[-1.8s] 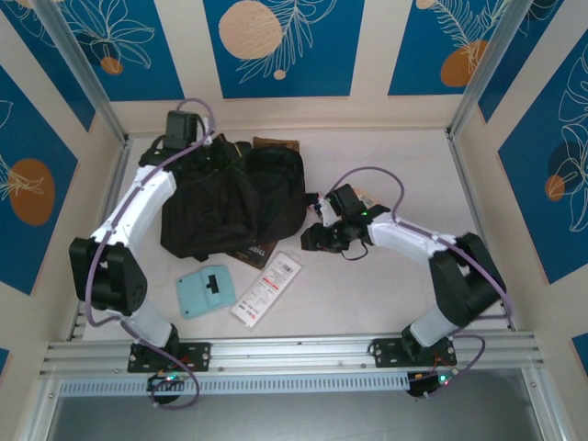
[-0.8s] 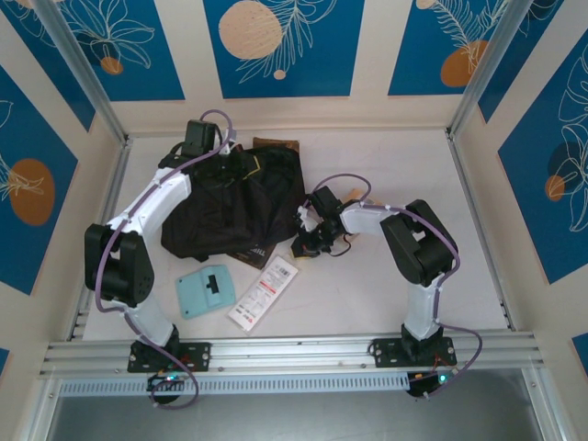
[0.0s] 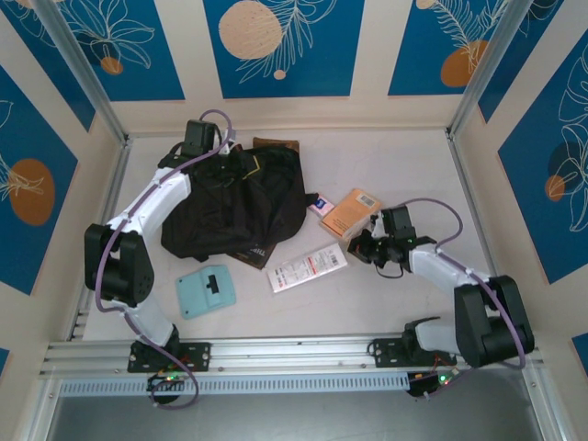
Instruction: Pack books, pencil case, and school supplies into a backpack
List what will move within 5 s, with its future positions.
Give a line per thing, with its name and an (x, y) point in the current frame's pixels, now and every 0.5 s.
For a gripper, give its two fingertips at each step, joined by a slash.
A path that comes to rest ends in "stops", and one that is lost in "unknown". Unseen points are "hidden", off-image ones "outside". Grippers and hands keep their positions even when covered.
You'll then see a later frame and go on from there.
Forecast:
black backpack: (231, 199) (231, 199) (231, 199) (231, 199) (231, 199) (231, 199) (231, 199) (231, 199) (241, 204) (250, 209) (251, 209)
flat white pencil package: (308, 268) (303, 277) (302, 277) (302, 277) (300, 278) (296, 278) (291, 277) (291, 276) (312, 231) (326, 198) (303, 205)
robot's left gripper: (243, 162)/(243, 162) (244, 164)/(244, 164) (244, 165)/(245, 165) (246, 167)/(246, 167) (246, 167)/(246, 167) (246, 167)/(246, 167) (246, 167)/(246, 167) (246, 168)/(247, 168) (248, 157)/(248, 157) (266, 154)/(266, 154) (262, 147)/(262, 147)
robot's right gripper: (354, 246)/(354, 246) (337, 259)/(344, 265) (333, 253)/(343, 259) (344, 259)/(359, 265) (335, 264)/(342, 269) (329, 266)/(334, 271) (309, 255)/(314, 261) (311, 258)/(312, 258) (343, 214)/(344, 214) (357, 186)/(357, 187) (335, 197)/(335, 198)

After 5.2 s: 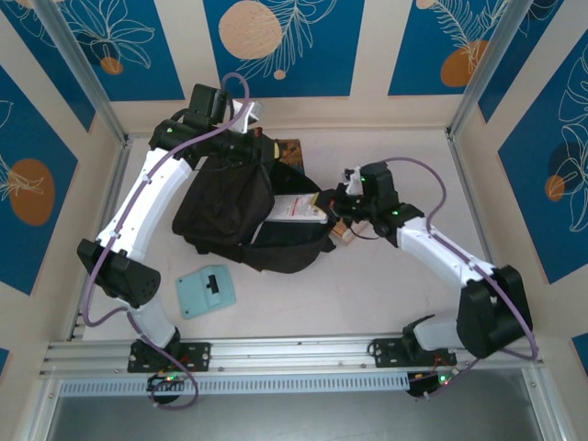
black backpack: (251, 209) (256, 209) (256, 209) (245, 204) (232, 199) (218, 193) (218, 193) (235, 200) (252, 205) stops
small pink eraser pack: hidden hidden hidden hidden hidden (321, 205) (325, 216) hidden (345, 177) (295, 185) hidden
dark book titled Three Days to See: (257, 232) (260, 233) (260, 233) (260, 233) (260, 233) (260, 233) (260, 233) (267, 238) (276, 242) stops
robot's left gripper: (263, 147)/(263, 147) (268, 145)/(268, 145) (257, 140)/(258, 140) (186, 138)/(186, 138) (173, 113)/(173, 113) (186, 134)/(186, 134) (192, 132)/(192, 132) (241, 136)/(241, 136) (255, 139)/(255, 139) (255, 139)/(256, 138) (263, 139)/(263, 138)
robot's right gripper: (317, 196)/(317, 197) (261, 181)/(264, 184) (274, 178)/(294, 189) (335, 180)/(351, 189) (325, 168)/(347, 177) (307, 198)/(334, 195) (320, 210)/(335, 209) (345, 204)/(358, 207) (354, 178)/(366, 182) (288, 188)/(300, 191) (249, 189)/(258, 195)

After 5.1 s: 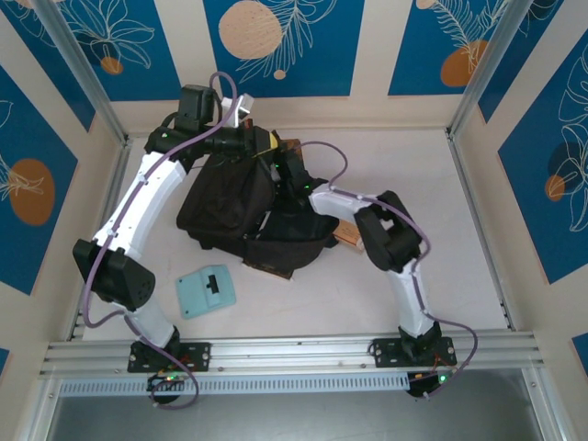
black backpack: (255, 206) (250, 206) (249, 206) (252, 205) (252, 205) (252, 205) (248, 202) (229, 198) (217, 196) stops
orange paperback book: (357, 224) (357, 223) (358, 222) (358, 222) (358, 222) (353, 236) (354, 243) stops
robot's left gripper: (264, 137)/(264, 137) (262, 137)/(262, 137) (254, 139)/(254, 139) (216, 139)/(216, 139) (214, 137)/(214, 137) (218, 137)/(218, 137) (213, 136)/(214, 136) (173, 128)/(173, 128) (212, 141)/(216, 139) (250, 141)/(272, 141) (313, 213)/(332, 217)
robot's right gripper: (242, 187)/(250, 193) (218, 187)/(238, 199) (263, 186)/(286, 196) (339, 166)/(361, 180) (355, 176)/(382, 188) (350, 207)/(374, 218) (364, 221)/(385, 237) (373, 219)/(393, 236) (350, 221)/(374, 232) (372, 226)/(394, 245) (372, 238)/(388, 258)

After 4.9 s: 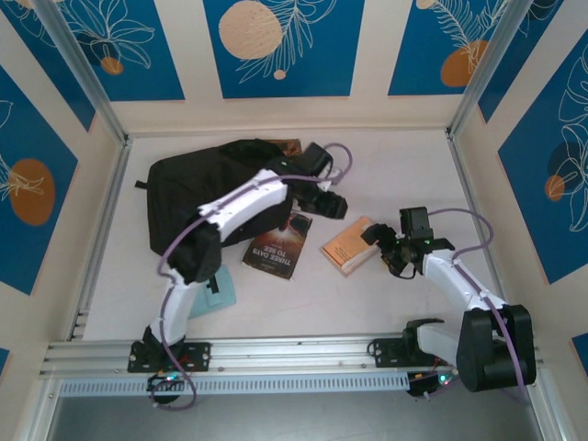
orange paperback book: (355, 246) (355, 247) (358, 254) (356, 252) (356, 252) (349, 234) (343, 220) (338, 218) (329, 220) stops
robot's left gripper: (309, 199)/(328, 203) (324, 229)/(341, 233) (329, 250)/(343, 251) (329, 249)/(341, 251) (328, 249)/(340, 251) (295, 236)/(315, 233) (297, 229)/(313, 221) (293, 212)/(309, 206) (310, 210)/(319, 205) (317, 204)/(319, 202) (322, 203)/(325, 201)
robot's right gripper: (373, 236)/(390, 257) (373, 238)/(386, 258) (372, 239)/(384, 259) (368, 236)/(379, 251) (371, 246)/(373, 249) (367, 231)/(369, 233) (360, 214)/(361, 216) (357, 213)/(358, 215) (344, 215)/(344, 217) (345, 205)/(355, 221) (333, 200)/(336, 213)

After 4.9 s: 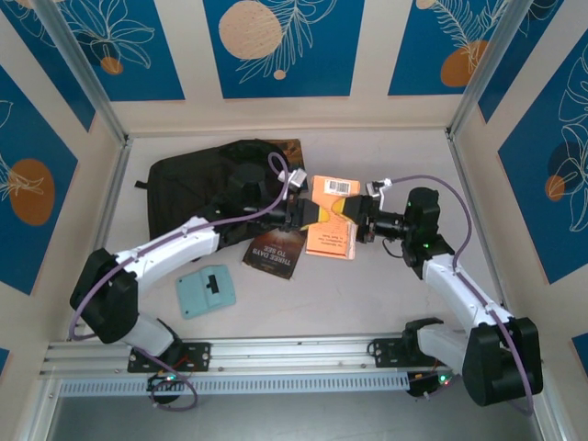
orange paperback book: (333, 217) (332, 220) (330, 224) (330, 225) (328, 218) (306, 186) (311, 182) (311, 183) (329, 187) (363, 201) (364, 210)
robot's left gripper: (322, 202)/(324, 200) (320, 207)/(323, 205) (316, 210)/(322, 207) (322, 202)/(325, 200) (318, 193)/(321, 191) (281, 165)/(281, 161) (287, 166)/(287, 162) (287, 169)/(287, 165) (289, 172)/(291, 168) (221, 172)/(244, 159) (191, 176)/(213, 171)
robot's right gripper: (335, 199)/(339, 214) (337, 206)/(339, 211) (339, 210)/(340, 213) (334, 210)/(334, 212) (345, 201)/(352, 212) (340, 200)/(339, 212) (326, 195)/(326, 200) (333, 187)/(332, 193) (338, 190)/(338, 192) (380, 205)/(382, 208) (380, 212)/(382, 215)

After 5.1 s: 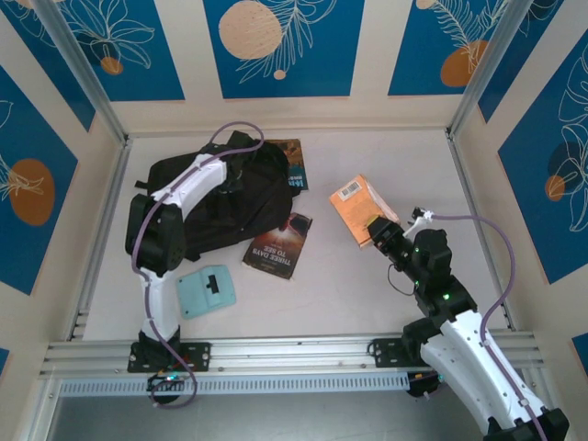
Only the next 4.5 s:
black backpack: (218, 198) (219, 198) (265, 200) (267, 205) (269, 209) (272, 213) (276, 215) stops
orange paperback book: (365, 211) (359, 217) (359, 193) (356, 202) (354, 210) (351, 219) (352, 222) (354, 226) stops
robot's left gripper: (191, 180)/(211, 176) (206, 173)/(207, 173) (220, 162)/(220, 161) (241, 166)/(241, 166) (248, 166)/(248, 166) (251, 167)/(252, 167) (264, 183)/(284, 187) (304, 178)/(327, 190) (308, 191)/(309, 191) (276, 172)/(276, 172)
robot's right gripper: (379, 213)/(382, 217) (375, 218)/(378, 221) (378, 194)/(382, 197) (383, 199)/(388, 202) (385, 201)/(391, 204) (367, 211)/(372, 214) (364, 226)/(365, 231) (368, 222)/(368, 226) (366, 226)/(367, 230) (375, 225)/(376, 229)

